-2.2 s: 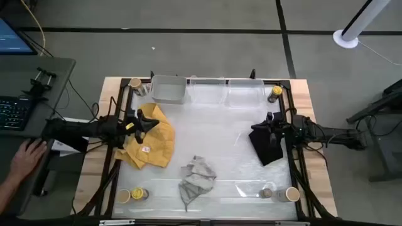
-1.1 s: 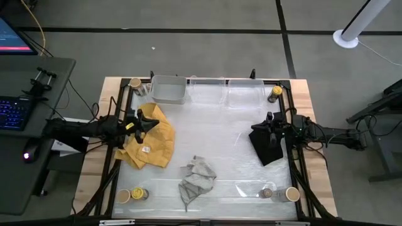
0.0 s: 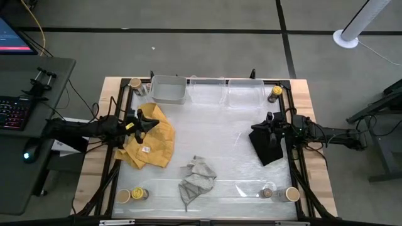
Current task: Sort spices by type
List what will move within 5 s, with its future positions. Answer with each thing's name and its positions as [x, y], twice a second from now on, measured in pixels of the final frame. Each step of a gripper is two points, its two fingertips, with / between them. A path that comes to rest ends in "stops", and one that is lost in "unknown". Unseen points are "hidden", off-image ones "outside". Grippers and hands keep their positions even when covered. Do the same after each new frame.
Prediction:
robot's left gripper: [159, 122]/[159, 122] [159, 122]/[159, 122] [159, 122]/[159, 122] [159, 122]/[159, 122] [159, 122]/[159, 122] [152, 102]/[152, 102] [158, 147]/[158, 152] [136, 180]/[133, 190] [135, 186]/[131, 195] [140, 188]/[137, 202] [140, 188]/[139, 202]

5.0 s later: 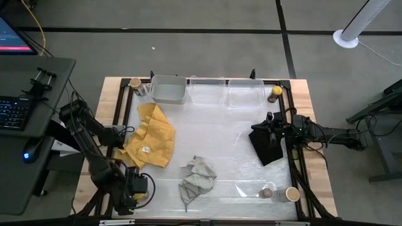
spice jar with yellow lid: [140, 194] [140, 194] [140, 194] [140, 194] [140, 194] hidden [157, 166] [164, 103] [162, 80] [161, 83] [159, 85]
robot's left gripper: [140, 188]/[139, 202] [139, 187]/[138, 202] [139, 186]/[136, 201] [139, 182]/[138, 197] [140, 184]/[138, 199] [141, 184]/[140, 196] [151, 171]/[151, 181] [163, 88]/[167, 95] [160, 73]/[165, 78] [159, 78]/[165, 82] [155, 81]/[163, 83]

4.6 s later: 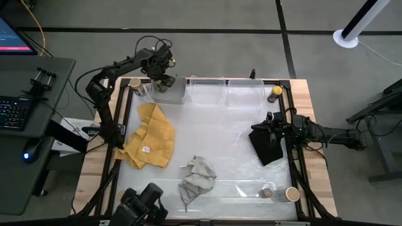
robot's left gripper: [158, 81]/[164, 84] [155, 81]/[163, 83] [156, 80]/[164, 82] [155, 79]/[166, 82] [154, 65]/[166, 68] [169, 73]/[179, 83] [192, 108]/[193, 119] [172, 82]/[172, 93] [172, 81]/[172, 93] [172, 84]/[172, 97] [171, 85]/[172, 97]
robot's right gripper: [252, 127]/[252, 127] [252, 127]/[252, 127] [252, 127]/[252, 127] [252, 127]/[252, 127] [252, 127]/[252, 127] [252, 127]/[252, 127] [252, 127]/[252, 127] [269, 95]/[269, 95] [275, 84]/[275, 84] [274, 93]/[274, 93] [279, 87]/[279, 87]

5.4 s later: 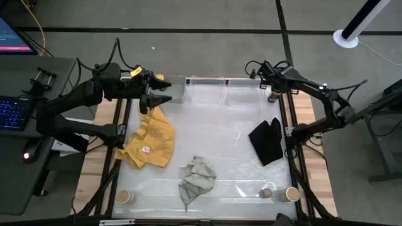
spice jar with yellow lid: [274, 94] [274, 94] [275, 97] [263, 109] [248, 122] [225, 126] [225, 126] [223, 126] [210, 124] [190, 121] [181, 118]
robot's right gripper: [279, 88]/[279, 88] [278, 88]/[278, 88] [278, 93]/[278, 93] [269, 104]/[269, 104] [245, 117]/[245, 117] [206, 111]/[206, 111] [229, 122]/[229, 122] [228, 124]/[228, 124] [211, 123]/[211, 123] [191, 120]/[191, 120] [179, 107]/[179, 107]

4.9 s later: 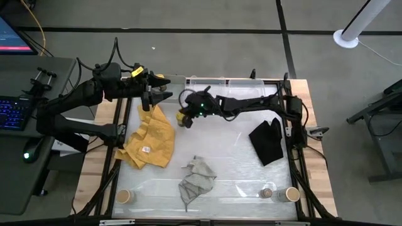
spice jar with yellow lid: [181, 118] [181, 118] [181, 118] [181, 117] [180, 109] [173, 78] [168, 82] [167, 85] stops
robot's left gripper: [170, 81]/[173, 93] [175, 100]/[178, 114] [184, 106]/[182, 120] [183, 110]/[182, 123] [180, 112]/[180, 119] [164, 71]/[168, 77] [163, 78]/[168, 83] [162, 79]/[168, 86] [165, 72]/[172, 80] [162, 78]/[165, 83] [165, 93]/[165, 93]
robot's right gripper: [179, 110]/[179, 110] [211, 97]/[211, 97] [243, 90]/[243, 90] [247, 97]/[247, 97] [249, 96]/[249, 96] [248, 96]/[248, 96] stops

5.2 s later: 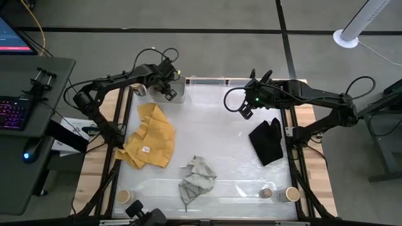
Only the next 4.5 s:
robot's left gripper: [166, 88]/[166, 88] [165, 84]/[165, 84] [165, 83]/[165, 83] [149, 71]/[151, 72] [134, 74]/[144, 77] [135, 68]/[147, 67] [135, 75]/[147, 73] [127, 87]/[139, 83] [126, 87]/[137, 83] [127, 83]/[138, 79]

